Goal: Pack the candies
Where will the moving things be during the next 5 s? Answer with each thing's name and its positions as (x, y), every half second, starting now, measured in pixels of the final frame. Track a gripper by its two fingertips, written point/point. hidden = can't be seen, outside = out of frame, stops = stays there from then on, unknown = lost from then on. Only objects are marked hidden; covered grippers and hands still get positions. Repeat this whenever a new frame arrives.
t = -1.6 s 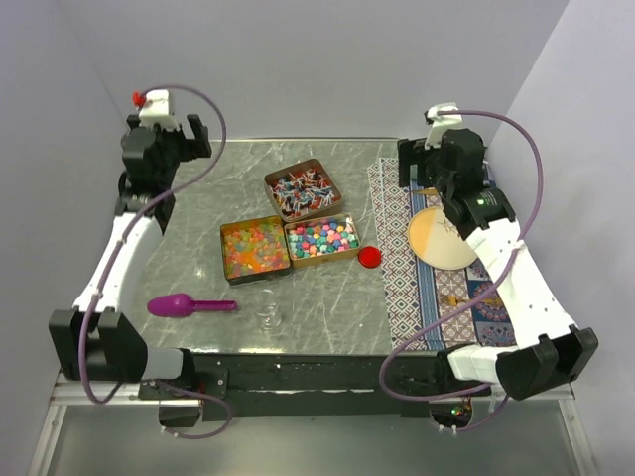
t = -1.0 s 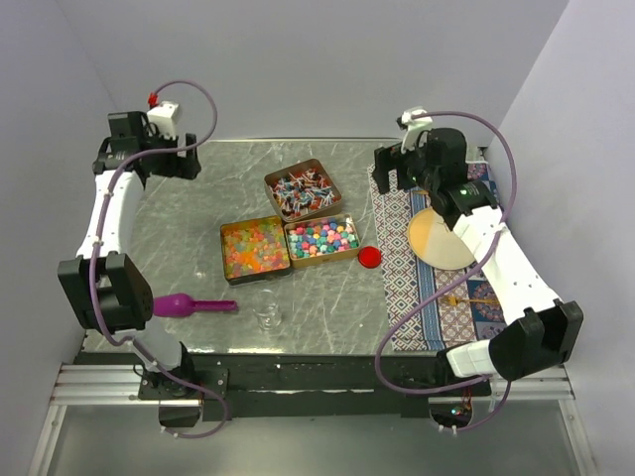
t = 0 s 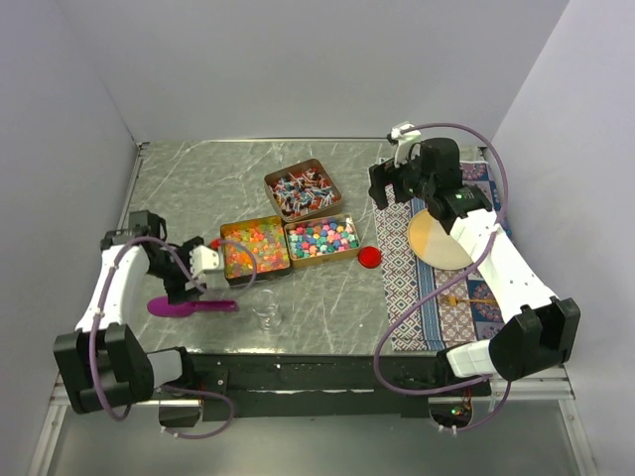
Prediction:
magenta plastic scoop: (184, 305) (186, 306) (187, 306) (186, 307) (184, 309) (178, 314) (180, 314) (185, 313) (180, 300) (169, 237) (215, 228)
robot's left gripper: (198, 268)/(200, 298) (226, 298)/(223, 323) (229, 299)/(229, 321) (227, 302)/(228, 314) (226, 292)/(228, 298) (214, 277)/(223, 301) (159, 290)/(173, 315) (164, 316)/(176, 340) (154, 302)/(163, 317) (160, 215)/(169, 228) (241, 198)/(243, 194)
robot's right gripper: (370, 191)/(399, 176) (371, 193)/(400, 177) (371, 193)/(400, 176) (370, 193)/(399, 177) (365, 197)/(393, 180) (363, 195)/(391, 178) (363, 196)/(390, 179) (360, 197)/(386, 181) (359, 198)/(385, 181) (350, 187)/(374, 167) (345, 189)/(362, 155)

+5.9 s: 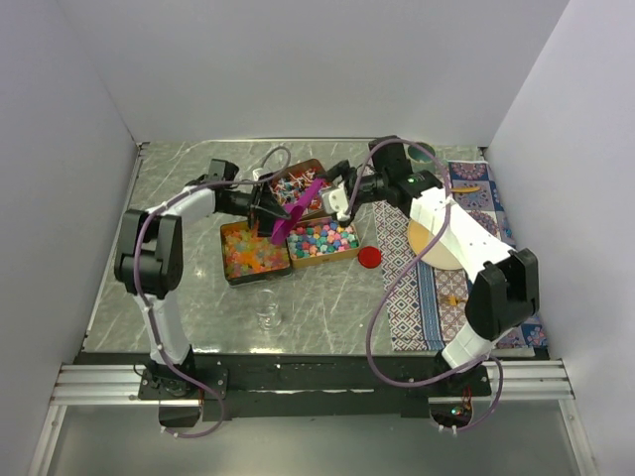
magenta plastic scoop: (296, 211) (298, 205) (301, 202) (303, 200) (303, 200) (307, 186) (320, 185) (327, 190) (326, 186) (325, 186) (318, 181)
robot's left gripper: (289, 232)/(290, 217) (298, 219)/(299, 204) (298, 219)/(299, 204) (299, 220)/(301, 204) (300, 220)/(302, 204) (301, 206)/(302, 190) (284, 136)/(292, 127) (258, 150)/(265, 149) (288, 168)/(297, 169) (299, 178)/(300, 178) (296, 180)/(296, 180)
robot's right gripper: (324, 206)/(316, 178) (329, 214)/(322, 190) (327, 199)/(322, 174) (324, 192)/(320, 169) (316, 186)/(313, 170) (322, 180)/(321, 173) (346, 190)/(347, 181) (354, 211)/(356, 203) (350, 201)/(352, 193) (348, 199)/(350, 192) (339, 188)/(342, 181)

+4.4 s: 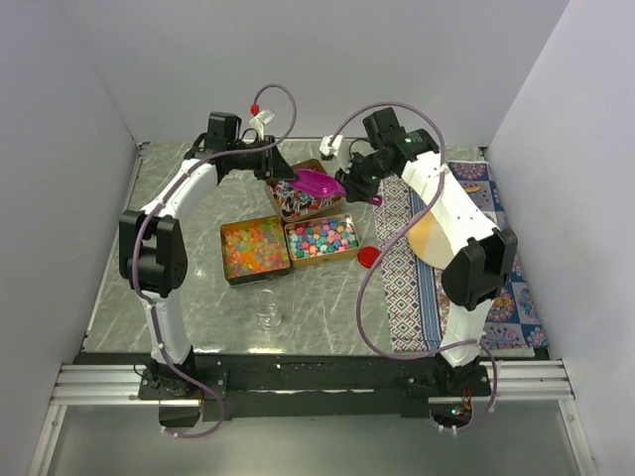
magenta plastic scoop: (325, 186) (319, 182) (318, 179) (317, 179) (319, 181) (338, 189) (359, 208) (353, 222) (350, 228) (346, 234) (343, 238)
robot's left gripper: (298, 178)/(299, 178) (296, 181)/(296, 181) (297, 181)/(297, 181) (297, 182)/(297, 182) (297, 183)/(297, 181) (225, 159)/(235, 151) (215, 230)/(215, 230) (216, 251)/(216, 251) (221, 254)/(221, 254) (226, 267)/(226, 267) (235, 263)/(235, 263)
robot's right gripper: (347, 200)/(349, 193) (340, 190)/(343, 183) (336, 184)/(338, 177) (333, 188)/(337, 178) (334, 189)/(336, 181) (365, 194)/(364, 186) (380, 197)/(376, 190) (368, 210)/(363, 203) (361, 217)/(356, 210) (359, 222)/(355, 215) (358, 236)/(354, 229)

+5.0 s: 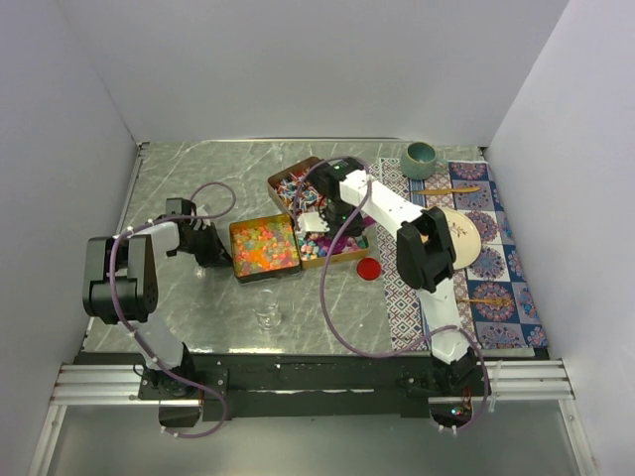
magenta plastic scoop: (343, 238) (343, 238) (342, 239) (340, 241) (337, 239) (336, 231) (324, 210) (308, 234) (294, 269) (296, 280) (290, 281)
robot's left gripper: (235, 263)/(235, 263) (236, 262)/(236, 262) (235, 266)/(235, 266) (220, 246)/(230, 242) (212, 232)/(222, 230) (210, 235)/(220, 233) (207, 243)/(219, 243) (186, 215)/(210, 209) (171, 215)/(201, 206) (166, 218)/(197, 210) (168, 220)/(199, 212)
robot's right gripper: (358, 236)/(355, 229) (351, 239)/(348, 233) (353, 248)/(351, 242) (350, 248)/(348, 242) (349, 245)/(348, 239) (356, 245)/(356, 239) (344, 219)/(345, 211) (332, 235)/(331, 226) (324, 261)/(320, 252) (324, 267)/(319, 259) (321, 266)/(316, 258)

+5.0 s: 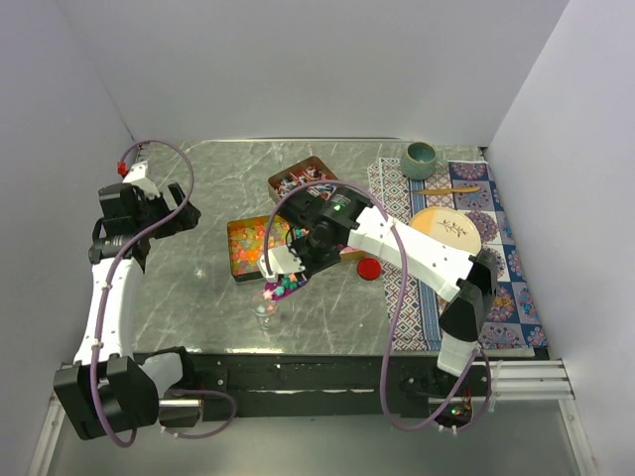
magenta plastic scoop: (290, 282) (289, 280) (284, 277) (282, 275) (278, 280) (289, 269) (285, 227) (271, 211) (274, 208) (285, 213) (283, 223)
robot's left gripper: (168, 220)/(199, 211) (169, 217)/(199, 208) (172, 216)/(202, 208) (173, 215)/(203, 207) (174, 216)/(203, 208) (179, 217)/(207, 209) (237, 223)/(237, 223) (241, 216)/(241, 216) (215, 181)/(215, 181) (210, 255)/(210, 255) (225, 271)/(225, 271)
robot's right gripper: (321, 266)/(316, 258) (319, 263)/(314, 254) (314, 257)/(308, 248) (314, 252)/(309, 244) (313, 257)/(307, 250) (325, 255)/(319, 247) (326, 224)/(324, 215) (282, 209)/(281, 199) (296, 210)/(295, 201) (312, 201)/(307, 193) (303, 203)/(296, 197)

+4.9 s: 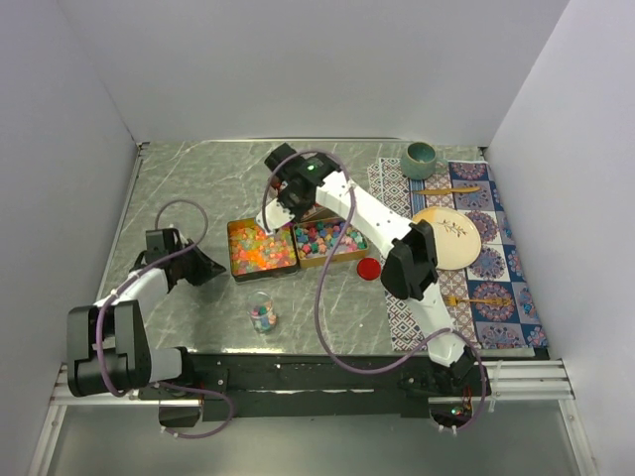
magenta plastic scoop: (285, 219) (278, 235) (273, 247) (267, 255) (265, 259) (266, 260) (271, 257) (281, 246) (290, 224) (286, 252) (281, 277)
robot's left gripper: (223, 268)/(223, 268) (233, 273)/(233, 273) (233, 274)/(233, 274) (233, 273)/(233, 273) (236, 274)/(236, 274) (235, 271)/(235, 271) (235, 267)/(235, 267) (232, 262)/(232, 262) (198, 248)/(222, 240) (176, 235)/(205, 226) (167, 240)/(197, 229)
robot's right gripper: (308, 199)/(301, 193) (295, 207)/(288, 203) (291, 215)/(284, 211) (285, 233)/(278, 229) (283, 244)/(277, 238) (285, 250)/(280, 244) (289, 255)/(284, 249) (301, 247)/(297, 241) (314, 222)/(310, 215) (312, 251)/(307, 243) (309, 264)/(303, 256)

